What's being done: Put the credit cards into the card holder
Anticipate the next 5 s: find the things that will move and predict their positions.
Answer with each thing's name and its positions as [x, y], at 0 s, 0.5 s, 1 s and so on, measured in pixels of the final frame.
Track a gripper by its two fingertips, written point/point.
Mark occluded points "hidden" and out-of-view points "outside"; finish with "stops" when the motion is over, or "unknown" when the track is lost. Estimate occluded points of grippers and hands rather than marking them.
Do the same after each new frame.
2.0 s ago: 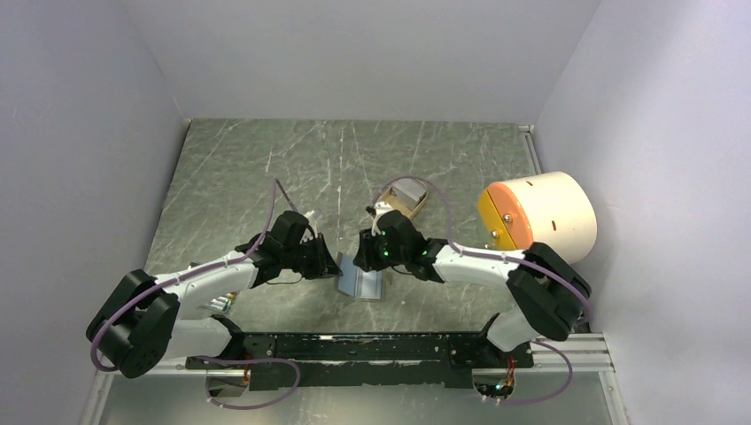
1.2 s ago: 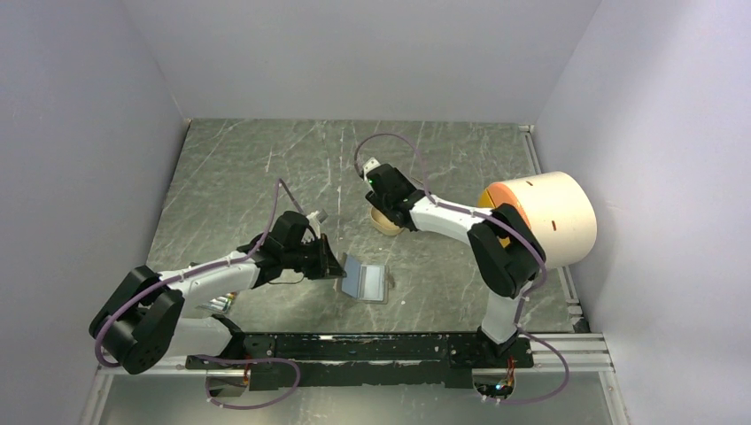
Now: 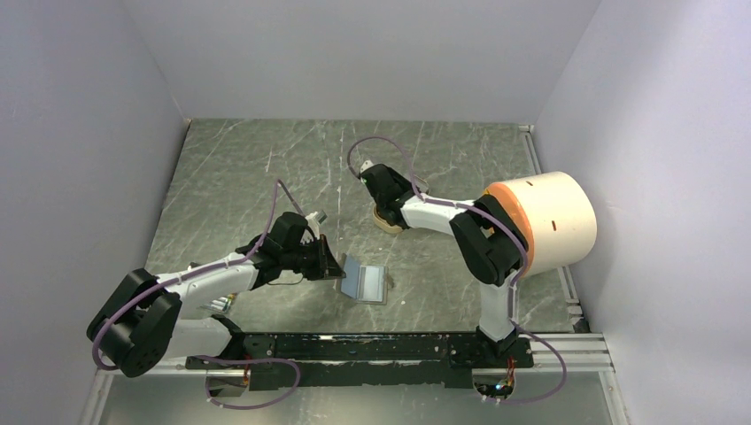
robot's right gripper: [407, 194]/[414, 185] [407, 193]/[413, 185] [407, 191]/[413, 184] [404, 193]/[415, 180] [405, 194]/[415, 181] [407, 188]/[415, 179] [408, 187]/[413, 181] [407, 186]/[408, 185] [407, 190]/[407, 190] [401, 192]/[401, 192] [378, 244]/[379, 244]

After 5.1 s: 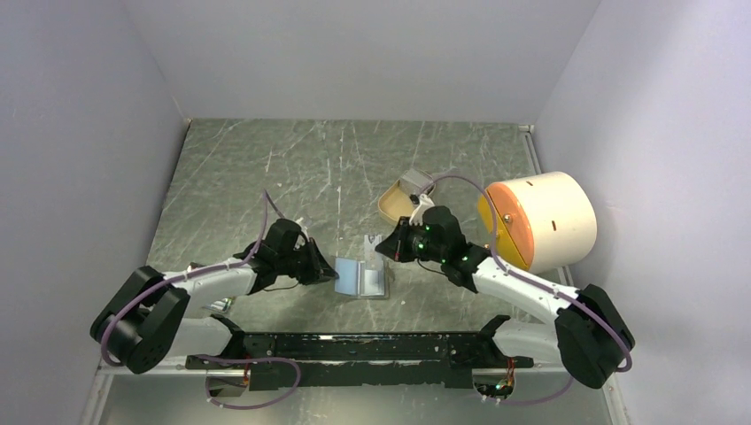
silver credit card: [373, 250] [370, 266] [367, 268] [366, 270] [365, 272] [364, 274] stops
robot's right gripper: [377, 248]/[377, 248] [375, 263]/[375, 263] [372, 264]/[372, 264] [371, 265]/[371, 265] [370, 267]/[370, 267] [368, 269]/[369, 269] [365, 274]/[366, 274] [363, 272]/[363, 272] stops

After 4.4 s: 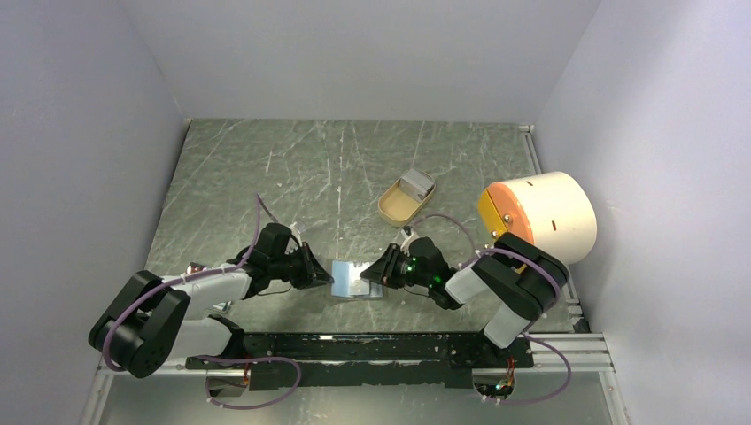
robot's right gripper: [361, 273]/[365, 275] [359, 269]/[367, 272] [357, 271]/[367, 274] [358, 275]/[368, 277] [357, 278]/[368, 279] [358, 279]/[370, 280] [358, 280]/[370, 280] [351, 283]/[362, 283] [346, 284]/[358, 284] stops

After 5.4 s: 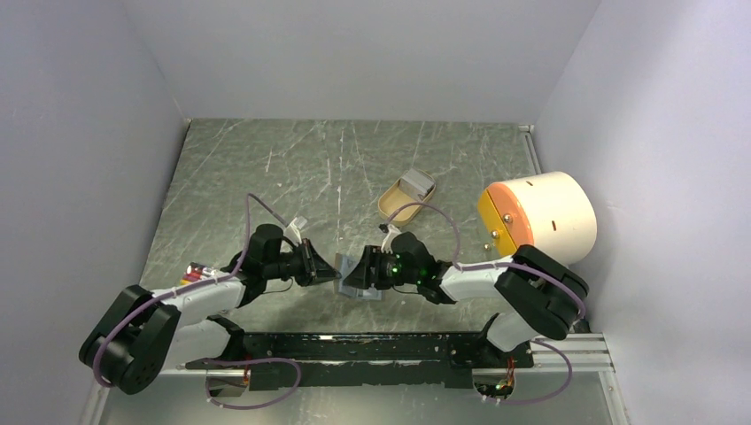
blue card holder: [358, 278] [354, 278] [353, 278] [354, 279] [361, 282] [368, 283] [373, 284] [371, 280] stops
silver credit card: [360, 278] [360, 279] [360, 279] [361, 282] [367, 285] [372, 287] [379, 287] [379, 285] [377, 281] stops
robot's left gripper: [340, 275]/[340, 275] [336, 275]/[336, 275] [335, 274]/[335, 274] [338, 274]/[338, 274] [346, 277]/[346, 277] [355, 278]/[355, 278] [358, 278]/[358, 278] [353, 276]/[353, 276] [353, 273]/[353, 273] [361, 272]/[361, 272] [354, 273]/[355, 273]
robot's right gripper: [344, 281]/[357, 282] [342, 281]/[353, 281] [341, 280]/[353, 279] [347, 282]/[350, 284] [352, 279]/[357, 281] [359, 279]/[364, 281] [365, 273]/[371, 275] [368, 268]/[378, 271] [372, 271]/[376, 272] [369, 273]/[373, 273] [381, 242]/[398, 241]

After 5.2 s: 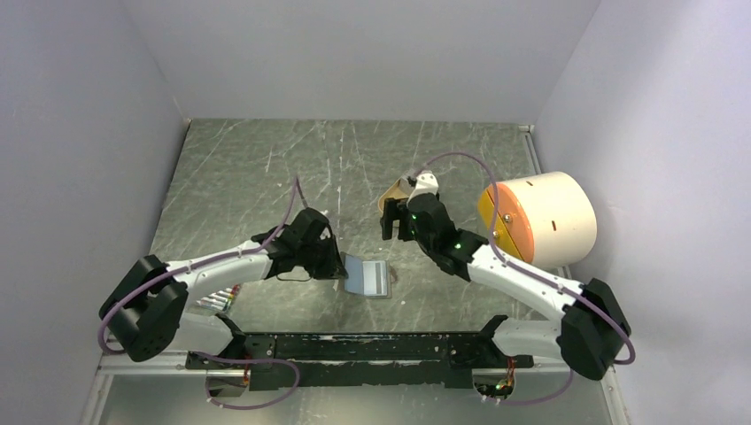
robot's right gripper: [382, 220]/[412, 216] [398, 201]/[425, 190] [406, 194]/[427, 176] [414, 194]/[428, 178] [413, 190]/[428, 176] [413, 187]/[423, 178] [413, 187]/[421, 179] [409, 187]/[424, 173] [411, 191]/[425, 176] [413, 187]/[424, 176] [414, 183]/[420, 176]

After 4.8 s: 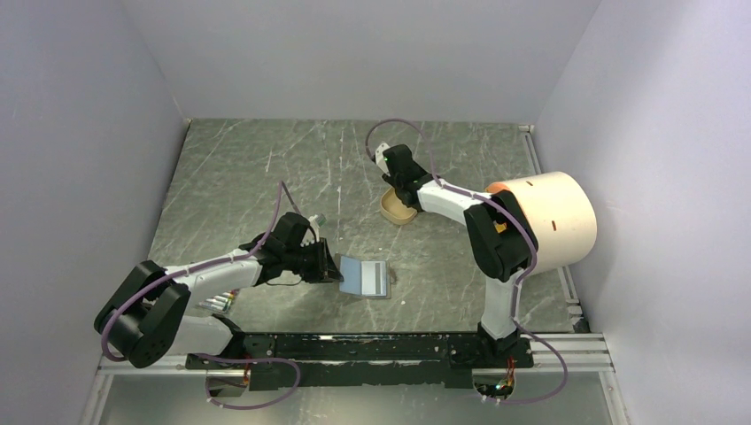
robot's right gripper: [414, 183]/[422, 174] [414, 184]/[418, 179] [412, 185]/[415, 182] [406, 188]/[411, 182] [399, 189]/[414, 174] [414, 186]/[423, 175] [416, 182]/[422, 175] [416, 181]/[421, 176] [417, 181]/[423, 174] [415, 180]/[424, 169] [409, 184]/[429, 162]

